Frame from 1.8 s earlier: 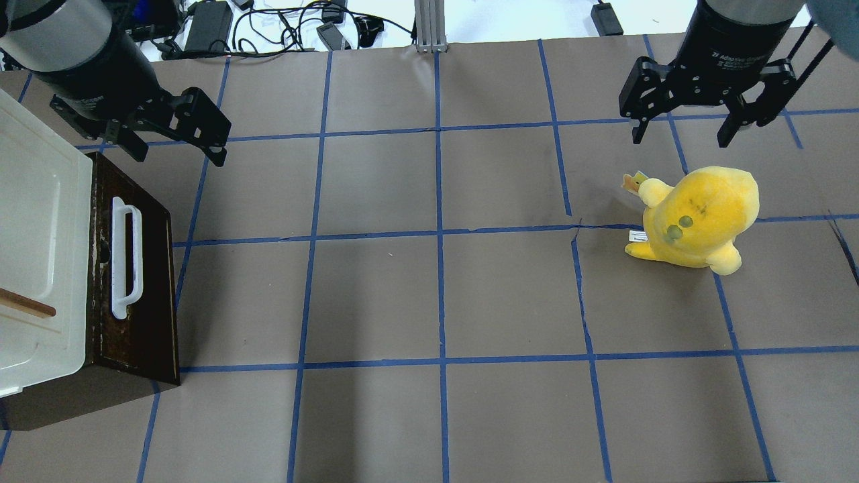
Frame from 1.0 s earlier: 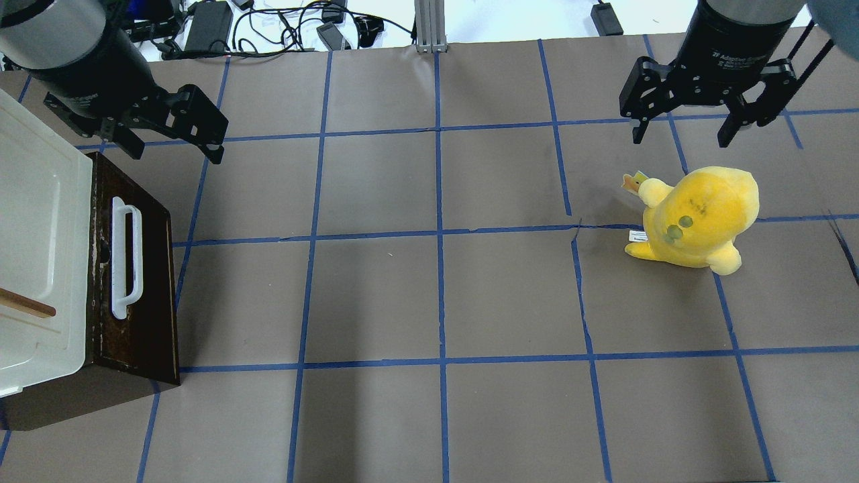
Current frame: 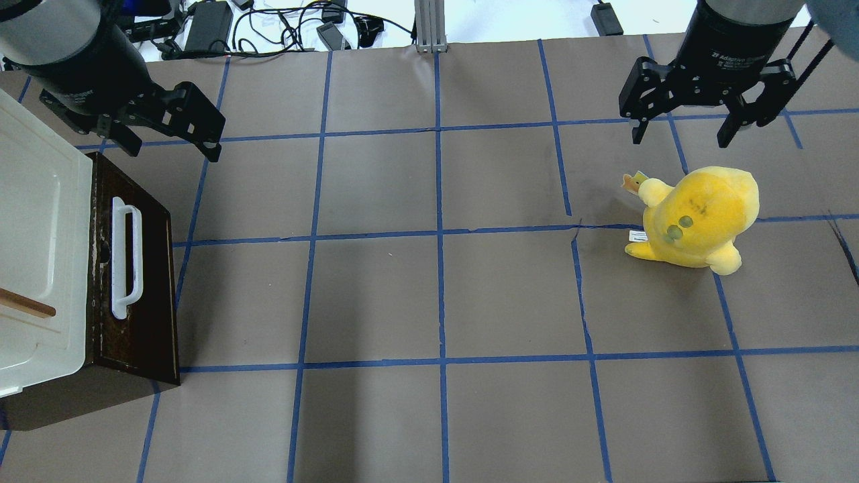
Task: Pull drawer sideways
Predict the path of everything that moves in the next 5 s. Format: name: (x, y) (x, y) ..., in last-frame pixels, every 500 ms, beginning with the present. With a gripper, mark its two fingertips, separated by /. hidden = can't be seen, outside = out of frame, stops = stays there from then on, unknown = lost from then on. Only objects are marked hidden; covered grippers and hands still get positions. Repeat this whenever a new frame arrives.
robot's left gripper: (142, 152)/(216, 156) (133, 158)/(208, 162) (174, 206)/(246, 204) (188, 261)/(255, 262) (173, 259)/(232, 269) (169, 234)/(215, 257) (156, 229)/(196, 259) (132, 240)/(174, 268) (125, 241)/(165, 265) (116, 240)/(153, 265) (118, 247)/(142, 263)

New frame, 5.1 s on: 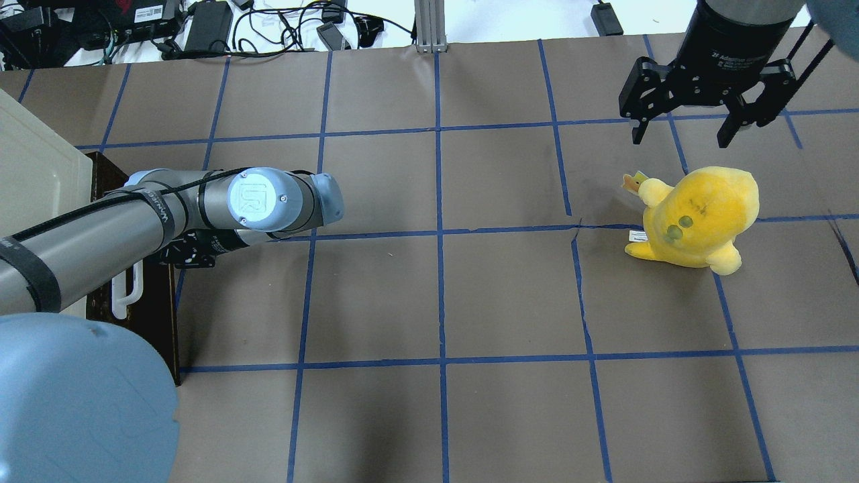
dark wooden drawer with white handle: (91, 267) (92, 267) (93, 267) (97, 267) (103, 266) (105, 266) (112, 265) (119, 264) (126, 263) (132, 263) (136, 262)
robot's left gripper: (120, 248)/(139, 262) (123, 251)/(134, 259) (125, 251)/(134, 257) (129, 250)/(138, 257) (138, 246)/(147, 253) (142, 246)/(150, 252) (149, 243)/(157, 250) (157, 240)/(164, 247) (167, 239)/(175, 247) (174, 238)/(182, 246) (181, 238)/(188, 245)

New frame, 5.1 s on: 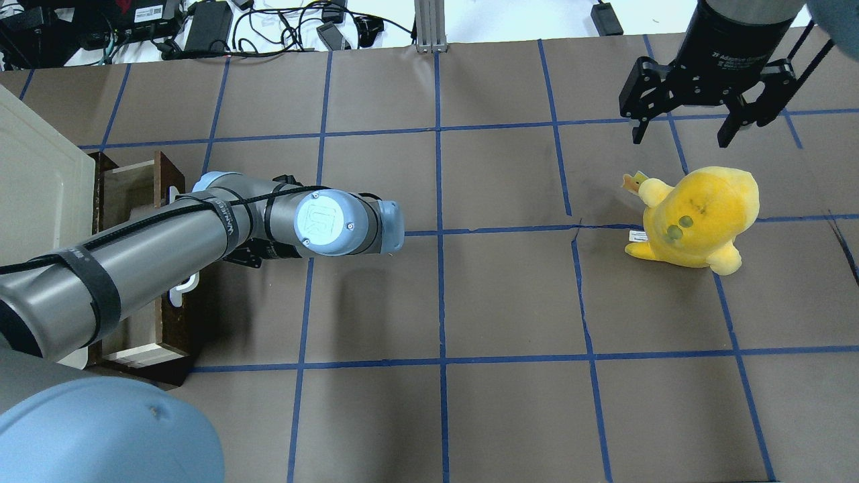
robot's left gripper: (181, 238)/(188, 245) (183, 235)/(190, 243) (184, 232)/(190, 239) (189, 232)/(196, 239) (195, 231)/(202, 239) (197, 231)/(204, 239) (199, 232)/(206, 240) (198, 211)/(226, 244) (202, 205)/(252, 236) (224, 210)/(294, 223) (192, 205)/(270, 206)

